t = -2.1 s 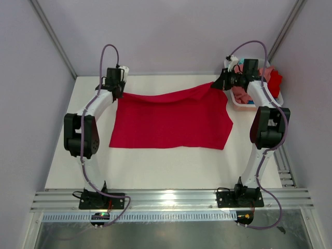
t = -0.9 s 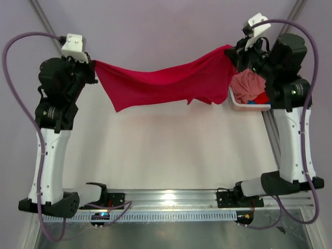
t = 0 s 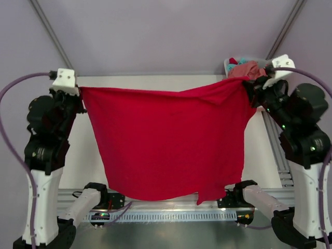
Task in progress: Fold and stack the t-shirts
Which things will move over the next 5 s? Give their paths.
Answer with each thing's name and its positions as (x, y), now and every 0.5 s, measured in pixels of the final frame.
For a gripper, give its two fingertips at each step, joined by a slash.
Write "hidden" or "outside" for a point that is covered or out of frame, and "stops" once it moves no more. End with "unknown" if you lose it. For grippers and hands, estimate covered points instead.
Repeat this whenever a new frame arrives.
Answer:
crimson t-shirt: (168, 139) (175, 107) (178, 101) (173, 106) (182, 118) (180, 136) (178, 130) (181, 129) (181, 130) (181, 133) (181, 135)
robot's left gripper: (81, 87)/(81, 87) (84, 86)/(85, 86) (88, 86)/(88, 86) (85, 88)/(85, 88) (72, 99)/(73, 99) (75, 104)/(75, 104) (94, 97)/(94, 97) (114, 95)/(114, 95) (121, 96)/(121, 96) (117, 101)/(117, 101) (119, 109)/(119, 109)
robot's right gripper: (245, 80)/(245, 80) (255, 82)/(255, 82) (253, 82)/(253, 82) (259, 81)/(260, 81) (280, 92)/(281, 92) (275, 97)/(275, 97) (249, 91)/(249, 91) (229, 90)/(229, 90) (220, 92)/(220, 92) (219, 104)/(220, 104) (218, 113)/(219, 112)

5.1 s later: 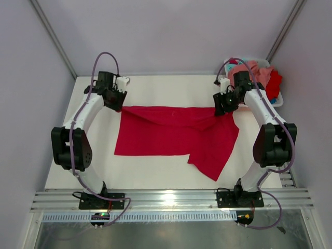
robot's left gripper: (117, 107)/(121, 109) (114, 104)/(129, 111) (117, 131)/(126, 143) (114, 139)/(120, 153) (115, 138)/(124, 151) (117, 141)/(124, 155) (113, 144)/(119, 159) (114, 145)/(120, 160) (116, 146)/(122, 161) stops
robot's right gripper: (215, 116)/(222, 112) (213, 120)/(225, 113) (221, 139)/(232, 127) (218, 148)/(227, 134) (217, 151)/(225, 137) (217, 151)/(225, 137) (218, 157)/(224, 142) (214, 163)/(218, 147) (211, 170)/(212, 154) (204, 173)/(203, 157) (197, 175)/(195, 159)

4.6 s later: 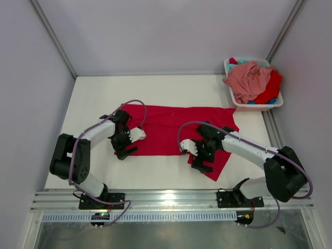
robot's left gripper: (117, 145)/(123, 159) (117, 145)/(123, 160) (117, 145)/(123, 159) (117, 145)/(123, 159) (118, 142)/(124, 157) (118, 143)/(123, 157) (116, 145)/(122, 159) (114, 147)/(118, 158) (116, 152)/(116, 153) (118, 152)/(118, 152) (127, 133)/(127, 133)
robot's right gripper: (202, 172)/(201, 156) (196, 178)/(194, 161) (193, 173)/(193, 156) (195, 170)/(195, 153) (196, 172)/(196, 155) (196, 175)/(196, 159) (196, 175)/(196, 159) (196, 175)/(196, 159) (195, 166)/(195, 166) (196, 164)/(196, 164) (198, 135)/(198, 135)

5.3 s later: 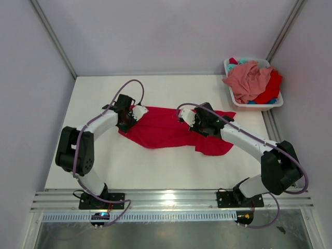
crimson t-shirt: (178, 129) (179, 125) (179, 121) stops
robot's left gripper: (127, 130)/(127, 131) (124, 115)/(124, 115) (121, 108)/(121, 108) (120, 106)/(121, 107) (117, 102)/(131, 110) (117, 106)/(132, 115) (124, 110)/(137, 118) (132, 114)/(143, 123) (133, 118)/(144, 127) stops
robot's right gripper: (201, 129)/(201, 129) (207, 124)/(207, 124) (207, 110)/(207, 110) (204, 113)/(204, 113) (199, 124)/(209, 111) (200, 129)/(210, 115) (195, 149)/(199, 133) (192, 155)/(194, 140) (192, 155)/(195, 140) (194, 147)/(200, 132) (203, 131)/(213, 118)

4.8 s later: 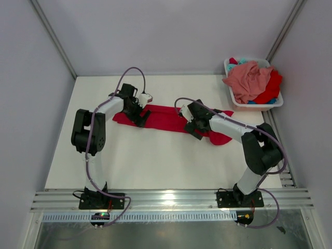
robot's left gripper: (134, 117)/(144, 127) (135, 117)/(144, 127) (135, 117)/(144, 127) (135, 117)/(144, 127) (134, 117)/(144, 127) (133, 118)/(143, 128) (130, 118)/(140, 127) (120, 115)/(132, 122) (118, 116)/(130, 123) (118, 112)/(131, 118) (119, 111)/(132, 116)
robot's right gripper: (200, 134)/(209, 120) (211, 128)/(223, 115) (215, 125)/(227, 113) (226, 125)/(237, 112) (237, 128)/(250, 116) (241, 124)/(255, 114) (228, 102)/(244, 95) (220, 109)/(234, 101) (204, 119)/(216, 108) (203, 124)/(215, 114) (203, 129)/(214, 120)

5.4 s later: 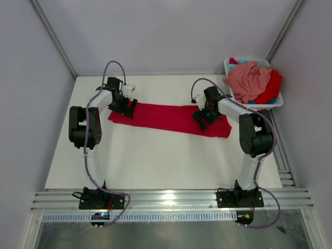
robot's left gripper: (120, 113)/(132, 118) (120, 113)/(132, 119) (120, 113)/(133, 119) (128, 112)/(128, 112) (128, 114)/(128, 114) (127, 117)/(127, 117) (127, 117)/(127, 117) (127, 124)/(127, 124) (136, 138)/(136, 138) (134, 131)/(134, 131) (129, 124)/(129, 124)
robot's right gripper: (202, 130)/(214, 120) (202, 130)/(213, 120) (204, 123)/(216, 113) (208, 109)/(208, 109) (209, 119)/(209, 119) (209, 125)/(209, 125) (209, 124)/(209, 124) (208, 118)/(208, 118) (203, 109)/(203, 109) (201, 108)/(201, 108) (203, 112)/(203, 112)

